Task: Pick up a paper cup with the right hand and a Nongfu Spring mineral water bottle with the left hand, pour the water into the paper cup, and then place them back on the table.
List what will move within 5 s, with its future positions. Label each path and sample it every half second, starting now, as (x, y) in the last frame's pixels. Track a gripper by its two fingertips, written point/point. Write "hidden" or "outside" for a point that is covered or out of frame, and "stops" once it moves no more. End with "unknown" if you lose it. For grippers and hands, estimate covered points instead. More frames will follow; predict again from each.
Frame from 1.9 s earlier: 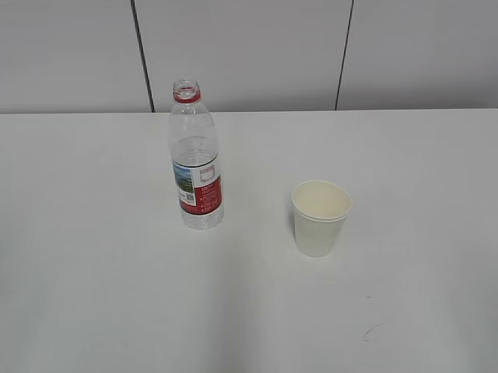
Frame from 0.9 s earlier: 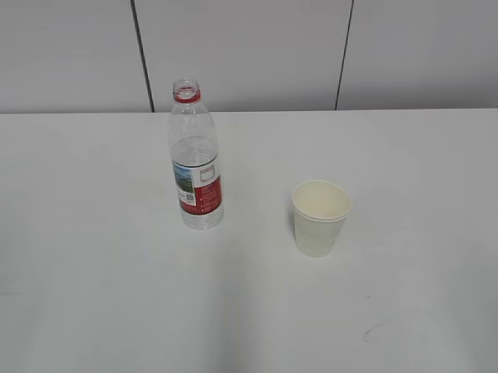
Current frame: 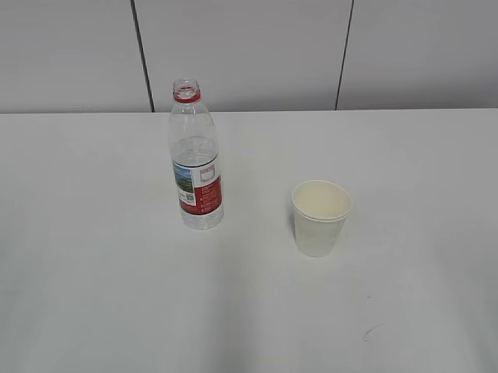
robot's left gripper: outside outside outside outside outside outside outside outside/(0, 139) outside/(30, 164) (28, 159)/(58, 169) (47, 177)/(76, 188)
robot's right gripper: outside outside outside outside outside (491, 169)/outside (437, 197)/(484, 176) (415, 217)/(457, 195) (402, 233)/(440, 211) (397, 238)/(434, 216) (389, 244)/(424, 221)

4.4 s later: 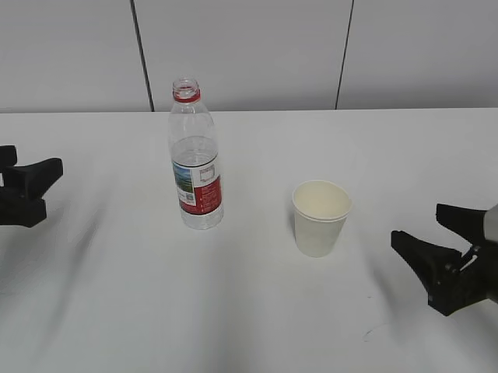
clear water bottle with red label: (195, 160) (195, 160) (195, 160) (195, 160) (195, 160) (195, 160) (195, 160) (195, 160) (195, 160) (200, 157) (207, 153)
white paper cup: (320, 218) (320, 218) (320, 218) (320, 217) (311, 212) (308, 212) stops
robot's left gripper: (21, 156)/(52, 166) (47, 177)/(76, 187) (59, 187)/(87, 197) (70, 182)/(97, 192) (71, 178)/(97, 189) (71, 178)/(98, 189) (72, 178)/(98, 189) (77, 180)/(103, 190) (123, 173)/(146, 186) (157, 169)/(189, 187) (188, 170)/(218, 189)
robot's right gripper: (399, 237)/(436, 215) (390, 244)/(425, 221) (361, 261)/(389, 239) (338, 246)/(363, 225) (311, 240)/(333, 217) (306, 240)/(327, 215) (299, 240)/(318, 215) (290, 235)/(309, 210) (294, 228)/(309, 209) stops

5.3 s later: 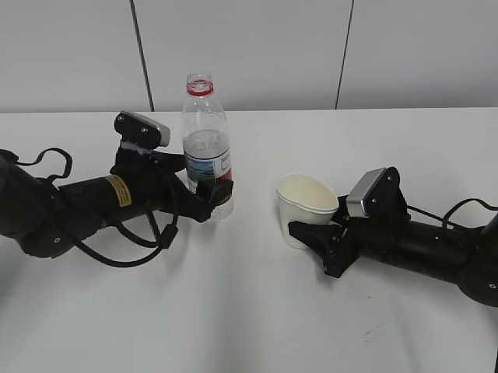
clear water bottle with red label: (207, 153) (203, 150) (191, 139) (184, 108) (181, 100) (176, 103) (171, 100) (170, 95) (171, 98) (169, 102) (168, 103)
white paper cup: (306, 211) (306, 210) (304, 204) (299, 196) (293, 182) (277, 174) (266, 168) (265, 160) (262, 165) (259, 175) (258, 180)
robot's left gripper: (194, 166)/(224, 184) (203, 168)/(220, 178) (188, 161)/(201, 172) (172, 118)/(185, 132) (169, 104)/(179, 121) (166, 109)/(173, 128) (156, 92)/(162, 112) (156, 89)/(159, 110) (160, 90)/(161, 111) (157, 87)/(156, 108) (157, 85)/(154, 106)
robot's right gripper: (294, 226)/(309, 208) (294, 227)/(309, 209) (294, 218)/(309, 198) (288, 210)/(302, 192) (283, 196)/(295, 179) (265, 193)/(276, 175) (259, 192)/(271, 175) (257, 171)/(270, 155) (254, 184)/(265, 167) (252, 189)/(263, 172) (253, 197)/(263, 181)

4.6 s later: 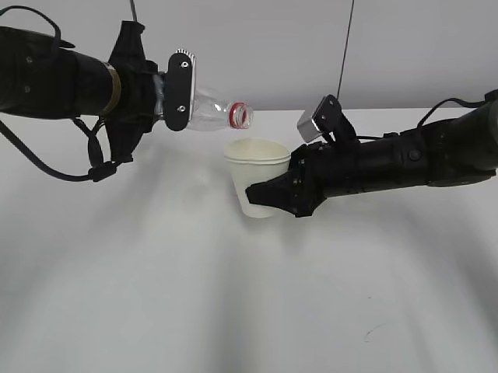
white paper cup: (258, 177) (258, 181) (258, 185) (258, 187) (258, 187) (258, 188) (258, 189) (258, 189) (258, 189) (258, 183) (260, 173)
robot's left gripper: (159, 87)/(157, 108) (157, 84)/(154, 105) (158, 82)/(154, 102) (159, 80)/(154, 101) (159, 80)/(154, 100) stops
robot's right gripper: (253, 193)/(263, 177) (253, 197)/(263, 181) (254, 201)/(263, 184) (254, 203)/(263, 186) stops

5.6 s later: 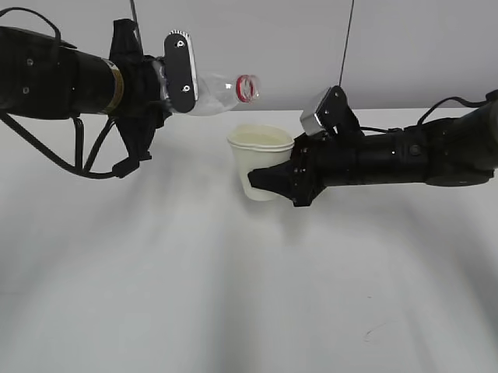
clear water bottle with red label: (177, 93) (173, 87) (171, 88) (180, 115) (191, 139) (205, 157) (209, 164) stops
white paper cup: (261, 162) (282, 142) (301, 127) (313, 134) (312, 155) (311, 160) (310, 163) (308, 165) stops
robot's left gripper: (164, 86)/(166, 107) (174, 75)/(187, 91) (169, 107)/(182, 118) (184, 134)/(196, 144) (195, 156)/(206, 168) (211, 175)/(221, 187) (214, 179)/(224, 191) (212, 178)/(224, 194) (207, 183)/(223, 209) (179, 187)/(194, 216) (115, 154)/(138, 175)
robot's right gripper: (256, 175)/(267, 158) (262, 154)/(275, 139) (290, 139)/(305, 126) (303, 144)/(320, 132) (301, 169)/(318, 157) (299, 173)/(315, 161) (296, 177)/(312, 165) (295, 181)/(315, 165) (297, 191)/(320, 174) (307, 197)/(332, 182) (348, 186)/(376, 176)

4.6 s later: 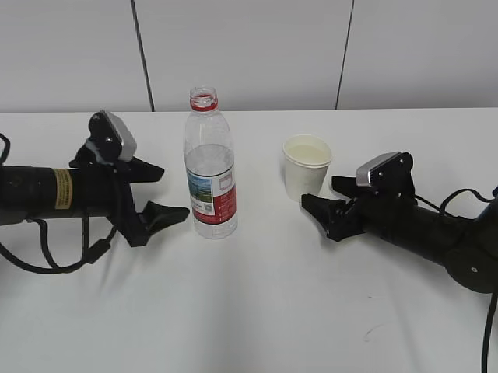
robot's left gripper: (166, 181)/(182, 208) (100, 144)/(126, 164) (50, 129)/(86, 138) (28, 140)/(64, 145) (2, 145)/(41, 150) outside/(29, 149) outside/(4, 124) outside outside outside outside
robot's right gripper: (309, 199)/(334, 184) (363, 181)/(392, 172) (388, 170)/(421, 164) (423, 160)/(461, 160) (466, 164)/outside (485, 145)/outside (490, 127)/outside outside outside outside outside

